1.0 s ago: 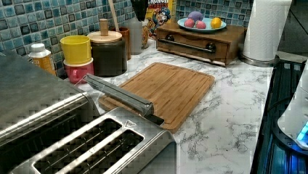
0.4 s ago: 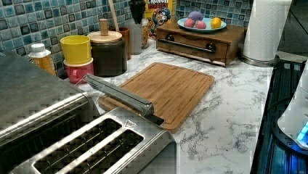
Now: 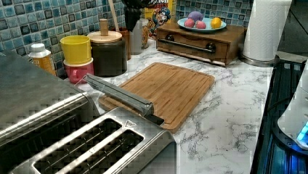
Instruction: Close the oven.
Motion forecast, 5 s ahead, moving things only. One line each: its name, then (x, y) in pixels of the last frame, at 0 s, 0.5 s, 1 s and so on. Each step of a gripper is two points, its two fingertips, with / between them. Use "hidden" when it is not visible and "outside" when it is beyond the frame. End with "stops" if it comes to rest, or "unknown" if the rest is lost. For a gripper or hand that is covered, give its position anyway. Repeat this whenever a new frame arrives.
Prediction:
glass oven door with metal handle: (110, 102) (110, 102) (110, 102) (110, 102) (110, 102) (110, 102) (110, 102) (110, 102) (108, 100) (105, 96) (103, 93)
black robot gripper: (131, 31)/(128, 30) (132, 47)/(130, 45) (127, 56)/(125, 54) (129, 74)/(126, 71) (131, 88)/(128, 85) (129, 91)/(125, 89) (126, 95)/(122, 92) (124, 95)/(120, 92) (122, 91)/(118, 88) (117, 85)/(113, 82) (114, 81)/(110, 79)

